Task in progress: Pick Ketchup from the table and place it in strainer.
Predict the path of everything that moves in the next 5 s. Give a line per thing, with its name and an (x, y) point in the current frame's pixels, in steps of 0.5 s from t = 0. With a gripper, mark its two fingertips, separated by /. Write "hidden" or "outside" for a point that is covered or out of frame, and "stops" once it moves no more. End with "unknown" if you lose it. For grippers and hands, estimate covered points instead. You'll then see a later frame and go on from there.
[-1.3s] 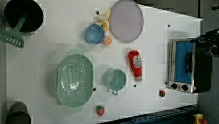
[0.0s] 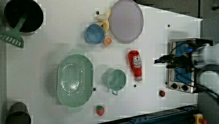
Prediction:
red ketchup bottle: (136, 65) (136, 65) (136, 65) (136, 64) (142, 62) (155, 57) (141, 63) (104, 79) (81, 83) (75, 81) (75, 80)
black robot gripper: (154, 62)/(166, 67) (144, 62)/(153, 64) (134, 64)/(143, 65) (130, 66)/(140, 65) (135, 63)/(145, 63) (146, 58)/(157, 59) (131, 64)/(143, 65) (95, 80)/(107, 82) (75, 84)/(86, 85) (87, 80)/(98, 81) (140, 64)/(156, 73)

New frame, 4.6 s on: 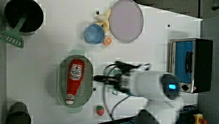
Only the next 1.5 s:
black robot gripper: (93, 78)/(105, 80) (157, 59)/(174, 70) (191, 56)/(200, 67) (215, 55)/(218, 65)

